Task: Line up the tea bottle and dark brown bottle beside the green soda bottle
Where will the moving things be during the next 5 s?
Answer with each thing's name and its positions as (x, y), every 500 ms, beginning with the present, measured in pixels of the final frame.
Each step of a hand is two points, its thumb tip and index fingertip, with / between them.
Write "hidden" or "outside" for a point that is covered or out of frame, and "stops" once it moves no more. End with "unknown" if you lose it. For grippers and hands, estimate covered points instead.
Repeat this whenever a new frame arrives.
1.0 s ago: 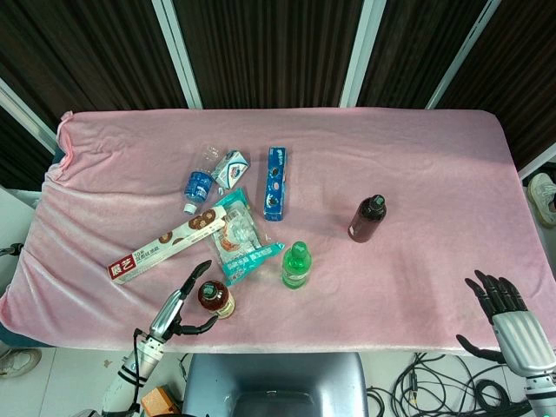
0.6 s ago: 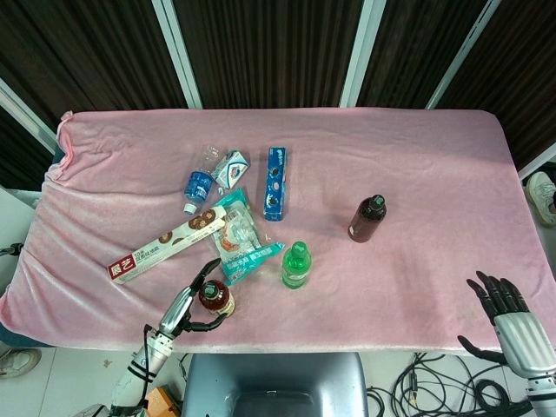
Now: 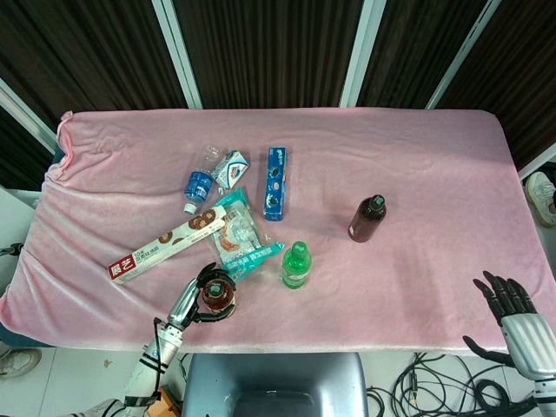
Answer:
amber tea bottle: (218, 297) (232, 281) (254, 260) (257, 261) (259, 265) (257, 266) (254, 268) stops
teal and clear plastic bag: (241, 237) (243, 230) (248, 222) stops
clear water bottle with blue label: (201, 178) (201, 178) (189, 178) stops
left robot hand: (234, 306)/(230, 273) (248, 290)/(242, 262) (269, 269)/(263, 243) (273, 270)/(267, 244) (273, 274)/(269, 248) (271, 277)/(266, 244) (268, 280)/(258, 231) (248, 282)/(235, 228) (140, 288)/(128, 237) (69, 310)/(55, 262) (70, 312)/(56, 264)
right robot hand: (464, 337)/(473, 280) (462, 338)/(471, 281) (467, 341)/(476, 282) (468, 342)/(477, 284) (467, 342)/(476, 284) (466, 342)/(476, 284) (466, 342)/(475, 284) (464, 340)/(473, 282) (444, 305)/(455, 249) (408, 247)/(423, 197) (375, 231)/(388, 188)

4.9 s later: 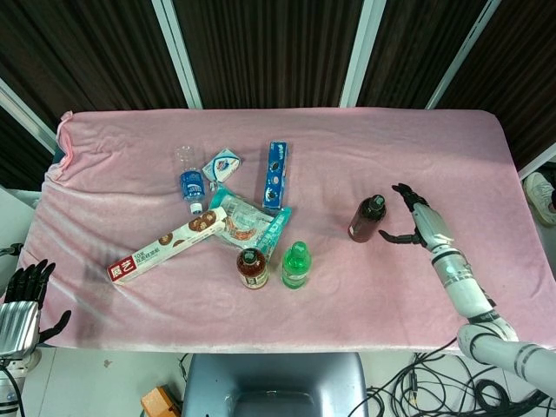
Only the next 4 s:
dark brown bottle: (367, 219) (364, 219) (363, 221) (349, 254) (337, 268) (333, 270) (332, 270) (327, 269) (325, 269)
right robot hand: (380, 231)/(393, 187) (356, 229)/(369, 195) (353, 229)/(367, 199) (341, 263)/(350, 232) (330, 278)/(335, 247) (326, 281)/(332, 250) (327, 281)/(329, 245) (329, 280)/(330, 239) (357, 286)/(358, 238)

